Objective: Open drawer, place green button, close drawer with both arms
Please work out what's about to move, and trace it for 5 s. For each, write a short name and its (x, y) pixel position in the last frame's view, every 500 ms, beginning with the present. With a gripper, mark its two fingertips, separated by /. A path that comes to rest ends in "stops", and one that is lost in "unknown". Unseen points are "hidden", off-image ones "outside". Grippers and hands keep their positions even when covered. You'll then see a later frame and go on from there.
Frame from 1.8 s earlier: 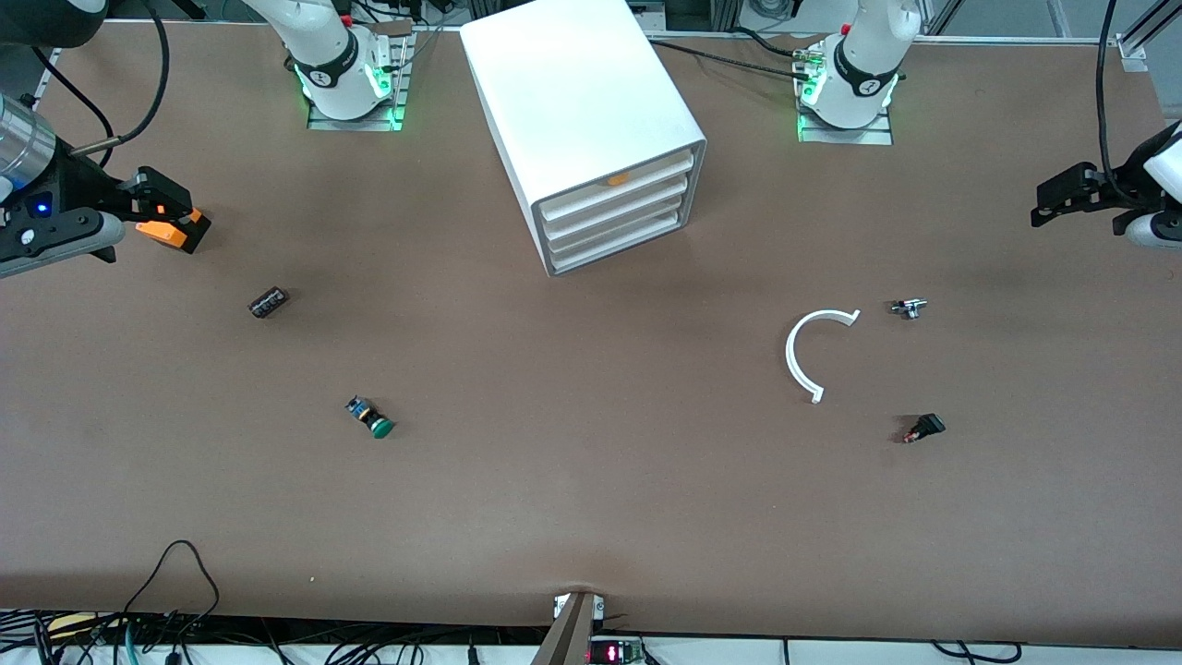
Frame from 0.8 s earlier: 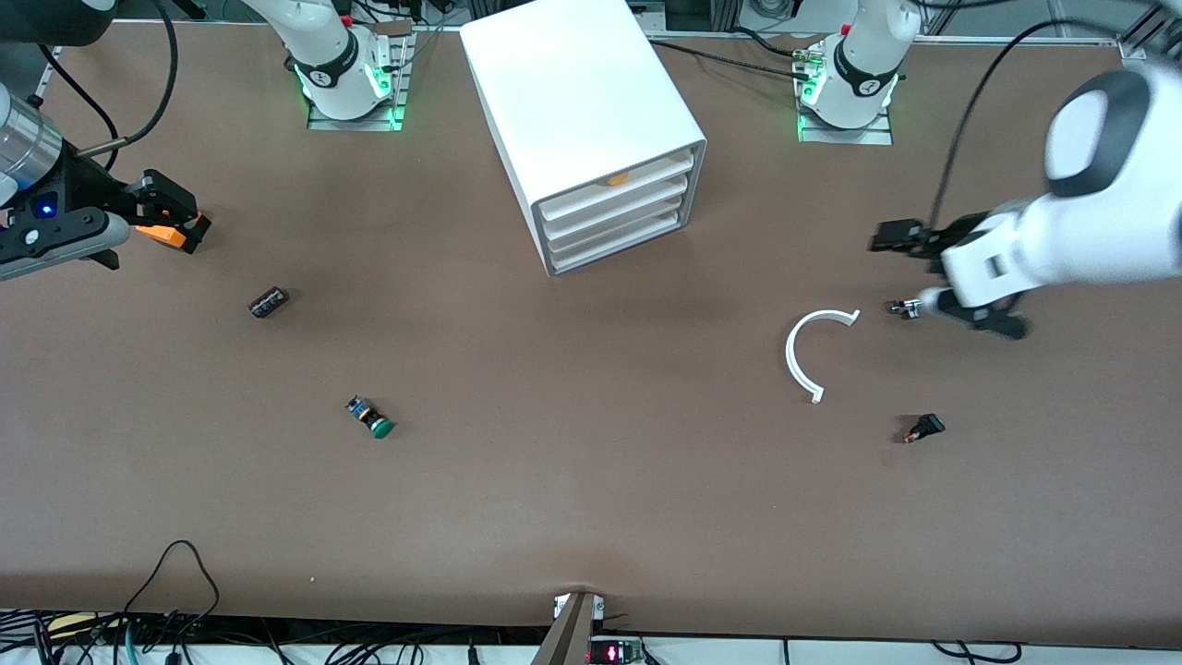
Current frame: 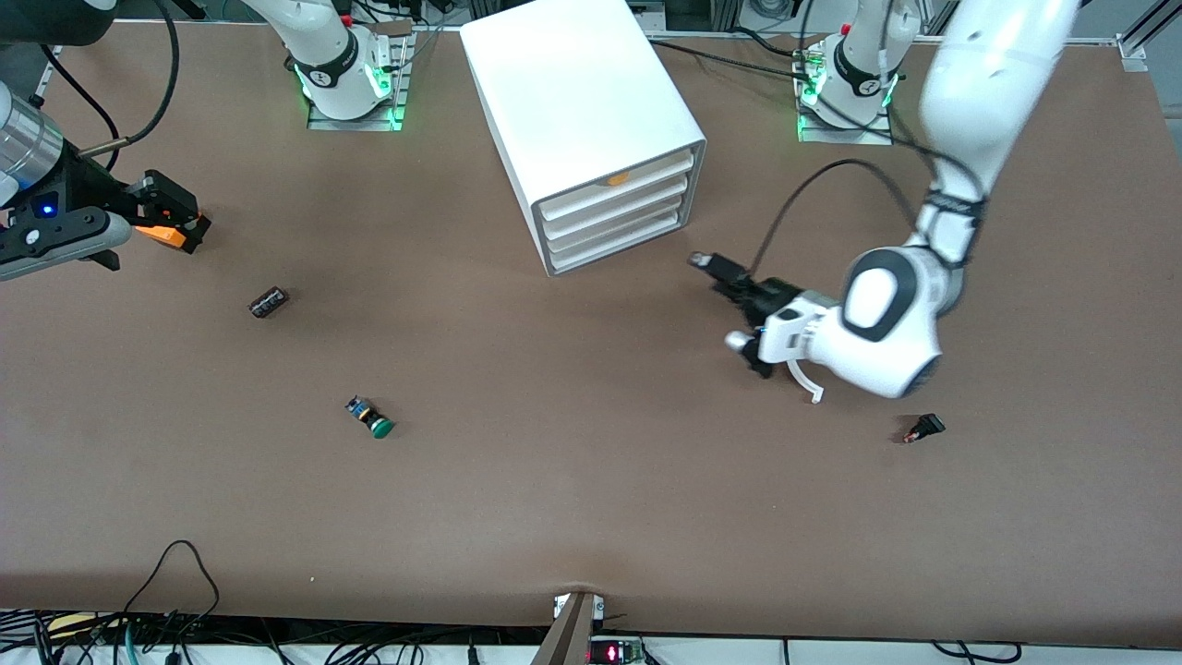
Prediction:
white drawer: (591, 187) (591, 187) (591, 187) (591, 187) (591, 187) (591, 187) (597, 194) (610, 211) (625, 235) (638, 257) (643, 266)
robot's left gripper: (690, 258)/(710, 283) (619, 263)/(630, 285) (594, 243)/(604, 266) (579, 238)/(585, 250) (566, 228)/(570, 236) (568, 231)/(569, 233) (577, 247)/(578, 250) (591, 270)/(592, 272) (612, 300)/(612, 302) (618, 320)/(619, 322) (635, 335)/(650, 343)
robot's right gripper: (120, 263)/(195, 239) (120, 263)/(196, 239) (120, 263)/(196, 239) (121, 263)/(196, 239) (121, 263)/(196, 239) (120, 263)/(196, 239) (120, 263)/(196, 239) (120, 263)/(195, 239) (120, 264)/(195, 240) (116, 275)/(193, 251) (144, 294)/(215, 270)

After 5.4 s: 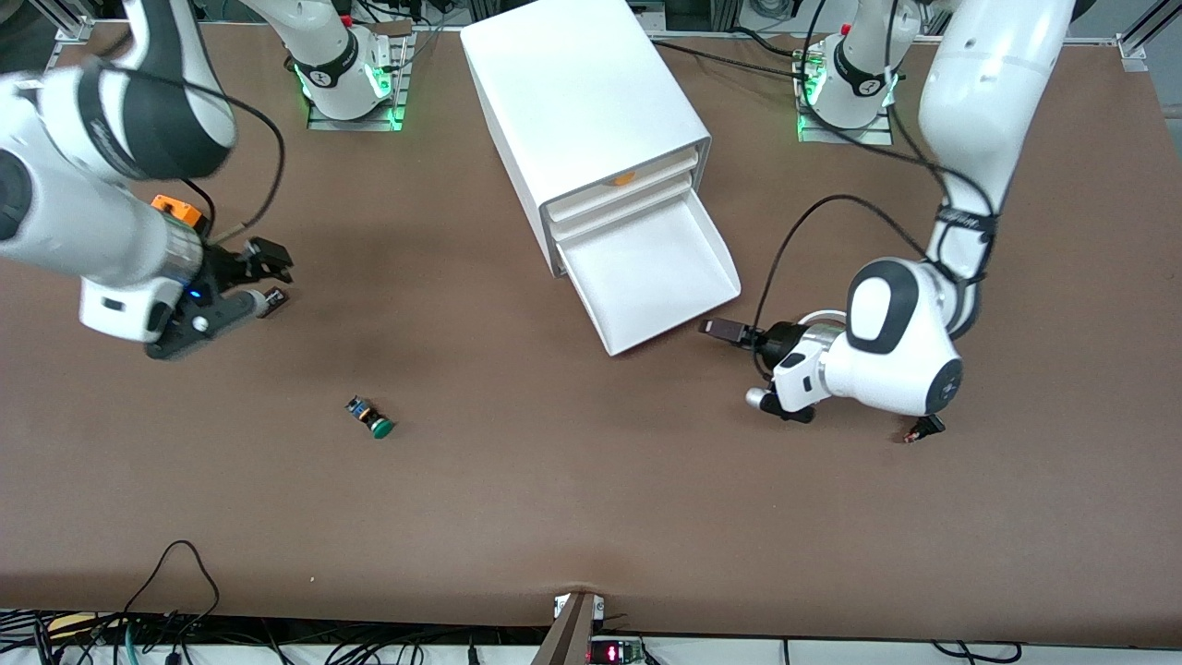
green push button: (371, 417) (371, 417) (371, 417) (371, 417) (382, 413) (414, 398) (446, 383) (553, 313) (622, 269) stops
robot's left gripper: (700, 326)/(735, 339) (809, 309)/(864, 326) (960, 286)/(1022, 293) (997, 273)/(1063, 278) (1023, 253)/(1097, 261) (1006, 259)/(1078, 269) (1006, 263)/(1077, 272) (1003, 265)/(1073, 274) (996, 267)/(1065, 277) (996, 267)/(1066, 277) (977, 274)/(1042, 282)
robot's right gripper: (226, 309)/(284, 278) (281, 376)/(325, 336) (331, 406)/(368, 367) (341, 421)/(375, 384) (356, 415)/(369, 400) (359, 415)/(372, 401) (425, 375)/(439, 363) (568, 285)/(584, 276) (605, 245)/(622, 239) (604, 256)/(621, 249) (598, 261)/(631, 249)

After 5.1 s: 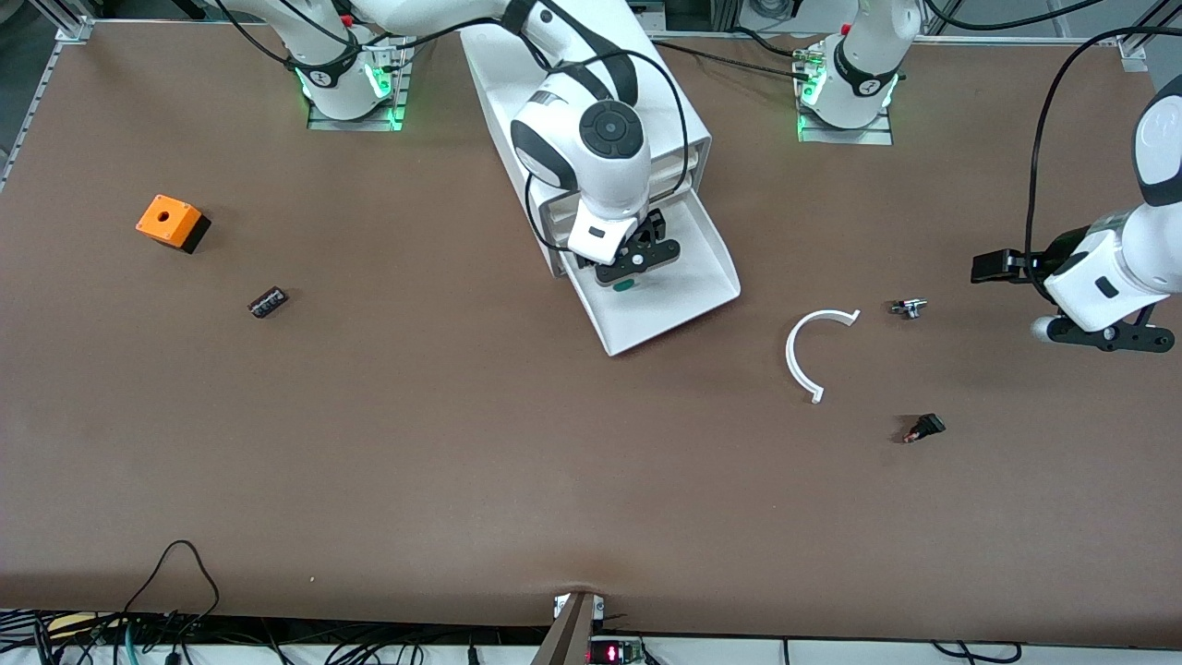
white drawer: (643, 266) (643, 266) (643, 266) (643, 266) (643, 266) (632, 250) (612, 218) (595, 188) stops
robot's left gripper: (974, 276)/(1038, 282) (874, 281)/(900, 278) (775, 323)/(787, 320) (712, 365)/(756, 347) (673, 351)/(718, 330) (641, 327)/(684, 305) (622, 292)/(666, 272) (596, 255)/(640, 236) (597, 248)/(641, 230) (719, 318)/(769, 308) (829, 320)/(888, 317)
robot's right gripper: (597, 266)/(641, 250) (516, 300)/(577, 288) (347, 317)/(415, 300) (200, 251)/(269, 230) (125, 241)/(195, 221) (129, 250)/(200, 229) (120, 251)/(194, 230) (96, 257)/(171, 238) (110, 263)/(185, 243) (118, 264)/(193, 242) (119, 264)/(194, 242)

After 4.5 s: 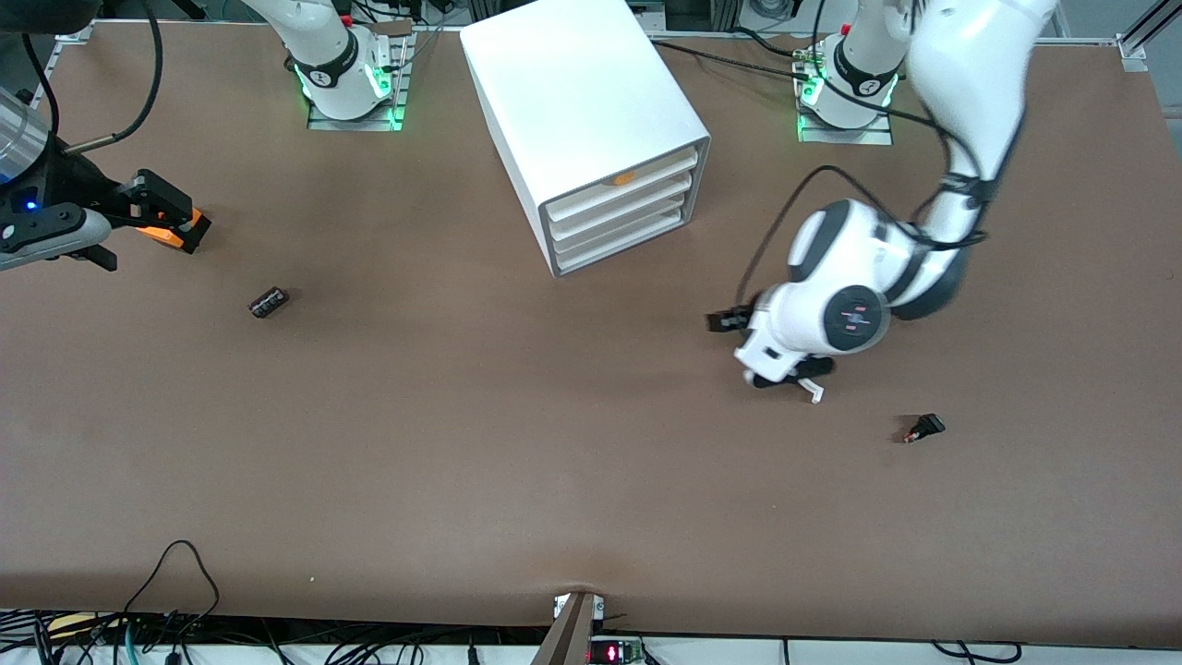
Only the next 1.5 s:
robot's left gripper: (714, 317)/(764, 306) (825, 320)/(884, 317) (974, 298)/(1045, 303) (1028, 269)/(1104, 271)

